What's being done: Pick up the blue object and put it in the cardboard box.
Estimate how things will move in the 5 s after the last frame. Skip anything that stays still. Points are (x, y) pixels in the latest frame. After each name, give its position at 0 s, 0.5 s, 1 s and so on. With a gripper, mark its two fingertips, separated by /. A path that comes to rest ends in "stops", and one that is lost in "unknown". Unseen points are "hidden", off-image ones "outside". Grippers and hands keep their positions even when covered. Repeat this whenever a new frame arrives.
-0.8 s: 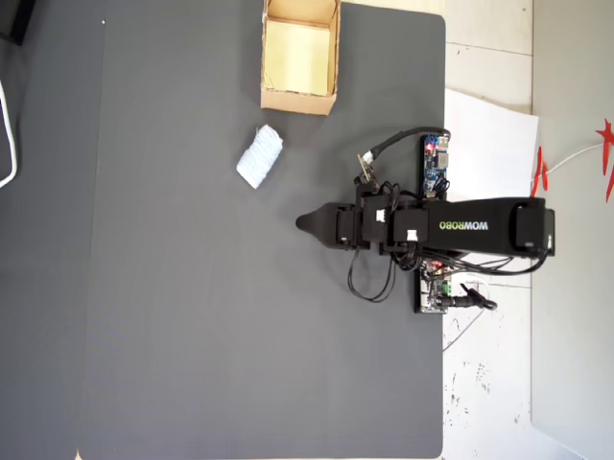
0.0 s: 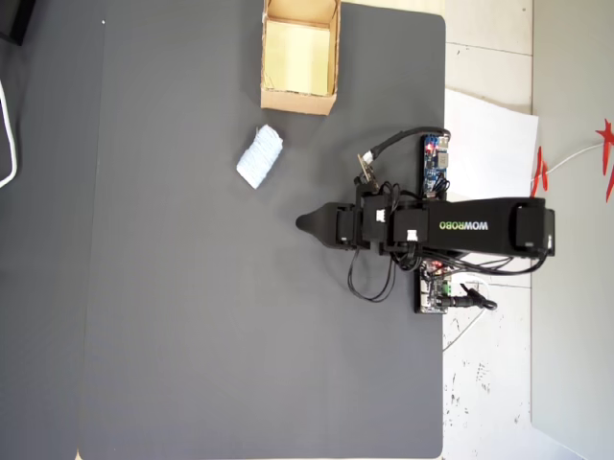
light blue twine spool: (260, 156) (260, 156) (260, 156) (260, 156) (260, 156) (260, 156) (250, 145) (247, 139) (251, 138) (271, 84) (286, 54)
gripper: (305, 220)/(319, 224) (305, 220)/(319, 224) (305, 221)/(319, 225) (300, 219)/(313, 224) (289, 206)/(299, 213) (260, 179)/(278, 193) (239, 150)/(258, 168) (237, 144)/(248, 155) (241, 145)/(248, 154) (248, 97)/(252, 107) (296, 39)/(299, 65)

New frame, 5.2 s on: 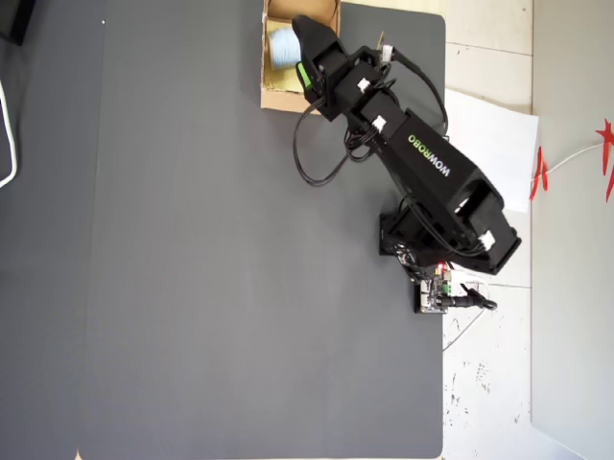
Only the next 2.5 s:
light blue twine spool: (291, 46) (295, 70) (296, 80) stops
gripper: (298, 31)/(301, 61) (279, 90)/(286, 111) (280, 185)/(290, 194) (298, 223)/(309, 226) (304, 225)/(318, 227) (304, 223)/(318, 226)

